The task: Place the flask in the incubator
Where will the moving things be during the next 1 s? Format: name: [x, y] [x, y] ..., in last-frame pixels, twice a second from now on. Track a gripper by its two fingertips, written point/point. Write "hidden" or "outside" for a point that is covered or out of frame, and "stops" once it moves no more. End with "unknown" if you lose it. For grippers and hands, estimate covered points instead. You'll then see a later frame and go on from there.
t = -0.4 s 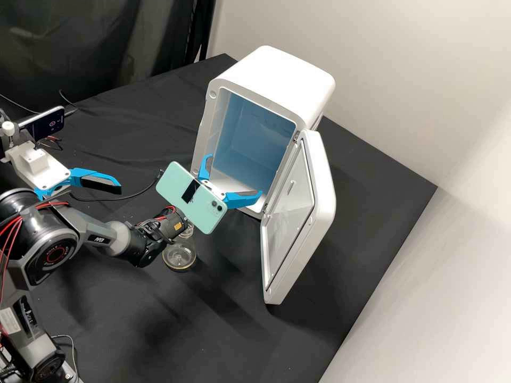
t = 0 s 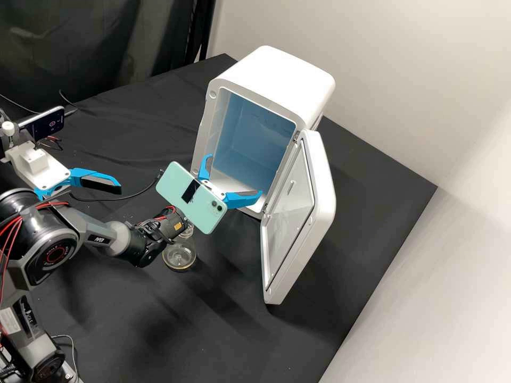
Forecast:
robot's left gripper: [45, 229]/[116, 185] [32, 250]/[106, 207] [32, 231]/[100, 192]

